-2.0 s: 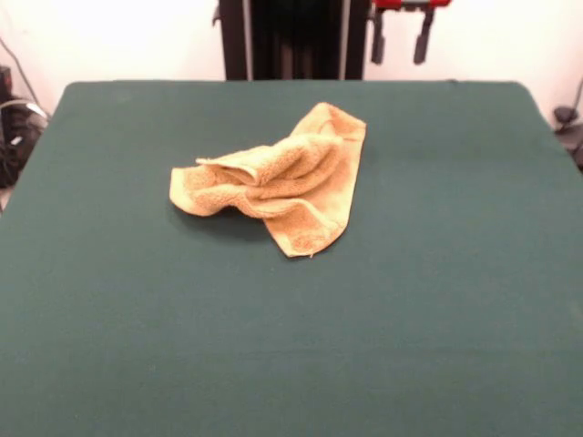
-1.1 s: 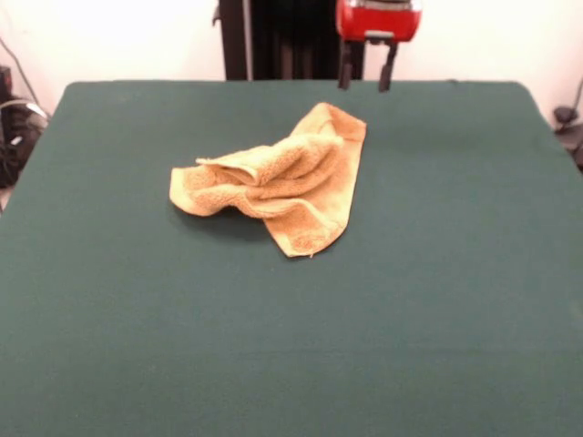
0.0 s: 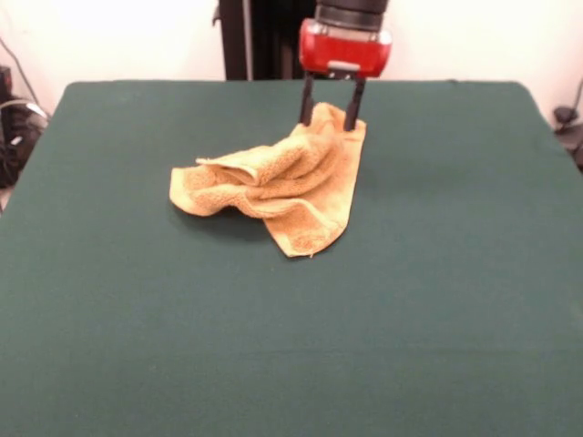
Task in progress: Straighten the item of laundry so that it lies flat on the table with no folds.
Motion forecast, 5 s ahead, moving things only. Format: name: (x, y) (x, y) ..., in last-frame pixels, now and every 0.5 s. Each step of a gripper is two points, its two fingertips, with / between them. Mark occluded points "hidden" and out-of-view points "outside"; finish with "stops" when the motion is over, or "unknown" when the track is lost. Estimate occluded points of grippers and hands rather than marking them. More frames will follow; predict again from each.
orange towel: (284, 180) (283, 183) (282, 183) (281, 181) (280, 181) (275, 176) (264, 170) (257, 166) (252, 157) (249, 149) (249, 154)
gripper: (350, 125)/(318, 121) (328, 154)/(296, 150) (326, 168)/(295, 164) (311, 169)/(311, 169) (310, 166)/(310, 166) (296, 138)/(296, 138) (265, 118)/(265, 118) (253, 115)/(253, 115) (240, 98)/(240, 98) (234, 89)/(234, 89) (239, 110)/(239, 110)

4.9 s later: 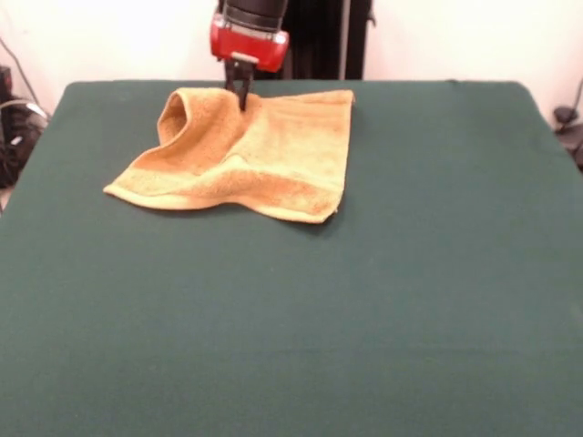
orange towel: (248, 152) (255, 161) (258, 176) (259, 180) stops
gripper: (238, 108)/(238, 108) (255, 123)/(255, 123) (261, 136)/(261, 136) (276, 145)/(246, 141) (275, 144)/(245, 141) (296, 121)/(263, 115) (347, 107)/(312, 102) (353, 141)/(318, 135) (335, 163)/(302, 155) (337, 168)/(306, 156) (354, 175)/(323, 163)

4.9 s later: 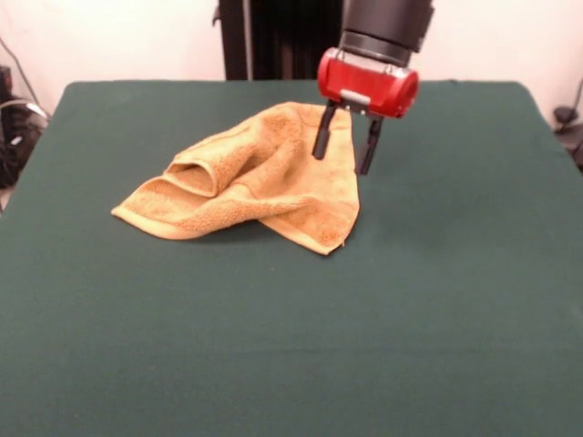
orange towel: (259, 180) (259, 180) (259, 181) (260, 182) (260, 181) (259, 182) (257, 184) (255, 188) (251, 195) (254, 208) (262, 221)
gripper: (355, 171)/(324, 160) (332, 208)/(303, 195) (320, 229)/(293, 215) (325, 235)/(297, 221) (337, 221)/(309, 205) (326, 236)/(300, 219) (326, 238)/(299, 222) (306, 234)/(304, 233) (303, 242)/(302, 241) (309, 257)/(308, 256) (322, 270)/(321, 269)

